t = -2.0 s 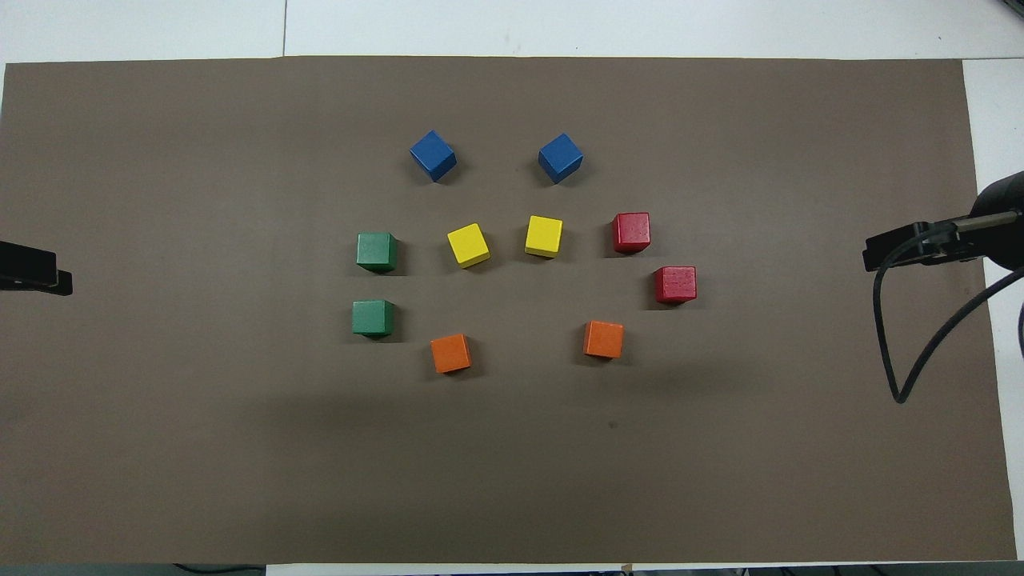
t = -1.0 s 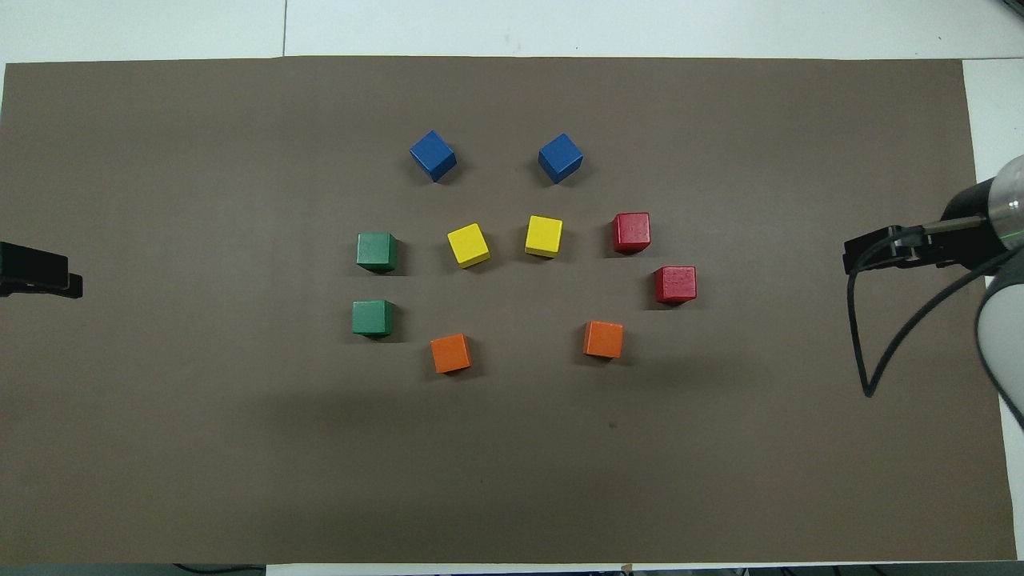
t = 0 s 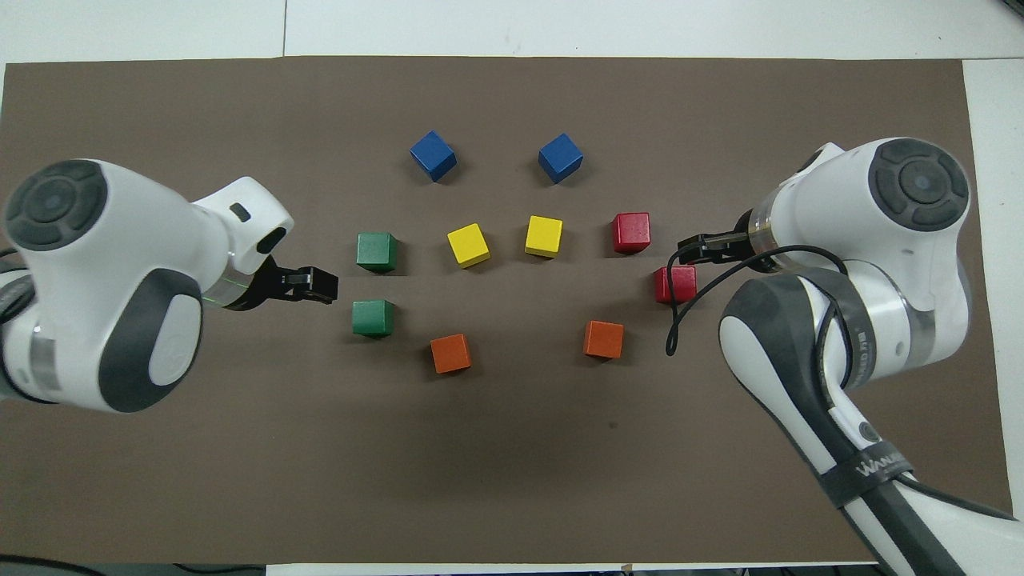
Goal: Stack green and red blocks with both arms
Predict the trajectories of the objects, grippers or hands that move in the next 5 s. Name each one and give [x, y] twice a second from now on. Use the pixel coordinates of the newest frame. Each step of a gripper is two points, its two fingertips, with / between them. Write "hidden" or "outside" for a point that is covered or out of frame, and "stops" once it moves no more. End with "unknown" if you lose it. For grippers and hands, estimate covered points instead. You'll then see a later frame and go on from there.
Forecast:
green block: [373, 317] [373, 317] [373, 317] [373, 317] [373, 317] [373, 317] [364, 313] [204, 304] [105, 338] [127, 347] [134, 347]
red block: [675, 285] [675, 285] [675, 285] [675, 285] [697, 271] [773, 221] [793, 221] [792, 229] stops
robot's left gripper: [323, 292]/[258, 293] [373, 289]/[313, 291] [391, 293]/[335, 295] [401, 299]/[345, 305] [403, 306]/[348, 312] [397, 311]/[357, 315] [388, 307]/[356, 311] [233, 296]/[196, 299] [129, 334]/[94, 332] [151, 344]/[118, 342] [156, 344]/[124, 343]
robot's right gripper: [758, 251]/[694, 256] [731, 256]/[669, 259] [719, 265]/[660, 266] [712, 273]/[656, 274] [694, 291]/[660, 292] [789, 230]/[754, 233] [819, 229]/[786, 232] [812, 237]/[780, 239] [810, 239]/[778, 241] [817, 239]/[774, 243] [829, 208]/[769, 213]

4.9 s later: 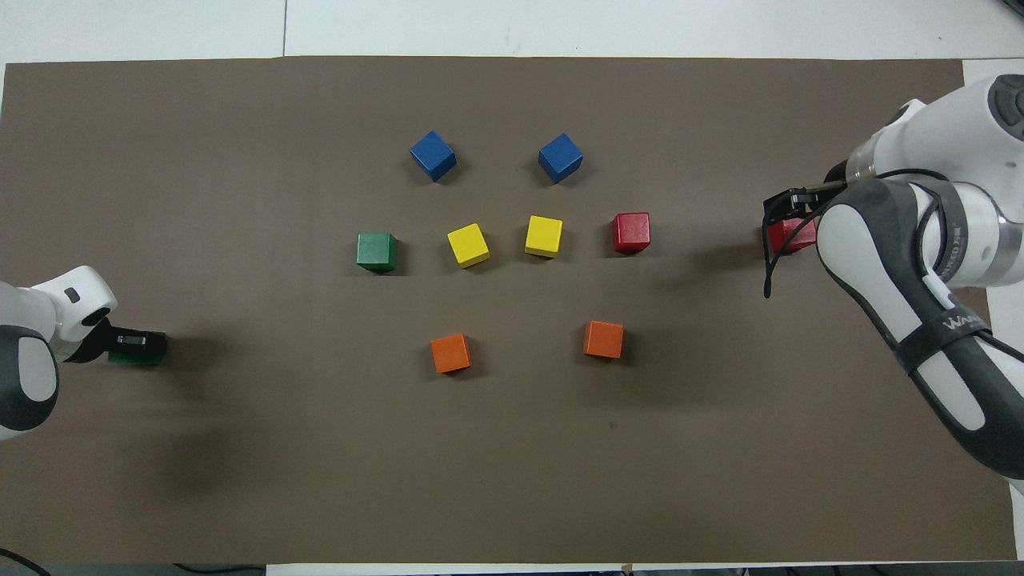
green block: [376, 251] [376, 251] [376, 251] [376, 251] [376, 251] [376, 251] [376, 252] [364, 254] [236, 272] [99, 308] [98, 326]
red block: [630, 232] [630, 232] [630, 232] [630, 232] [641, 221] [726, 198] [814, 199] [809, 214] [810, 219] stops
robot's left gripper: [157, 344]/[125, 343] [158, 345]/[114, 343] [122, 295]/[60, 290] [287, 236]/[223, 235] [382, 239]/[324, 233] [396, 241]/[341, 235] [402, 252]/[348, 243] [391, 259]/[360, 253] [227, 267]/[191, 264] [101, 317]/[66, 314] [110, 331]/[76, 328]
robot's right gripper: [832, 212]/[773, 217] [732, 196]/[668, 194] [676, 204]/[618, 196] [662, 227]/[608, 217] [653, 239]/[622, 235] [756, 201]/[720, 204] [827, 207]/[792, 210] [827, 221]/[793, 224] [824, 225]/[791, 227] stops

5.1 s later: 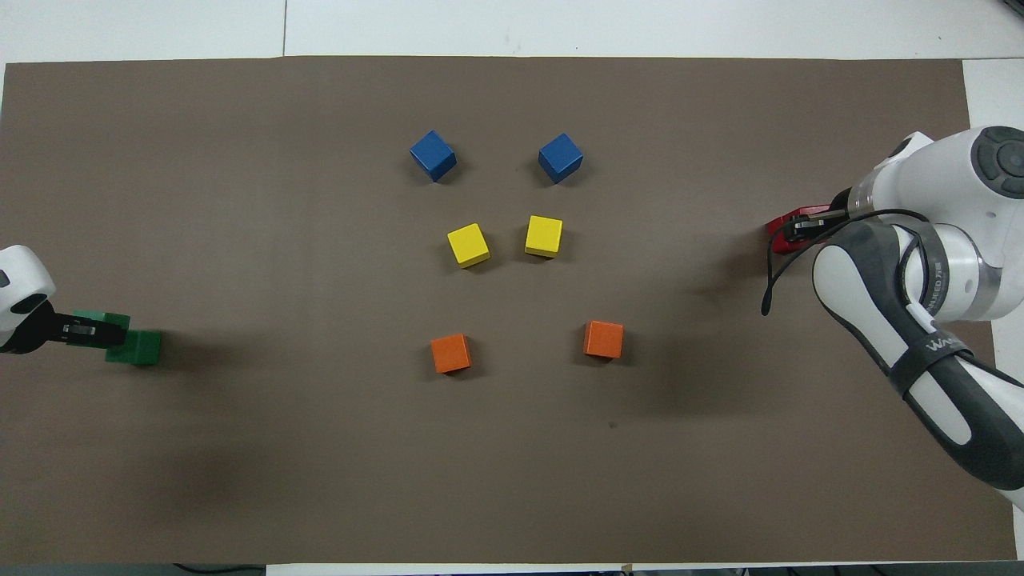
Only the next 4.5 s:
robot's left gripper: [115, 334]/[81, 331] [123, 340]/[90, 337] [125, 343]/[80, 337] [94, 328]/[33, 319] [58, 263]/outside [53, 296]/outside [40, 315]/outside [62, 284]/outside stops
robot's right gripper: [826, 231]/[793, 234] [825, 232]/[792, 235] [841, 228]/[783, 233] [876, 204]/[809, 211] [957, 272]/[871, 279] [965, 278]/[877, 280] [966, 272]/[878, 274] [955, 271]/[869, 275] [964, 271]/[877, 274] [970, 271]/[882, 274]

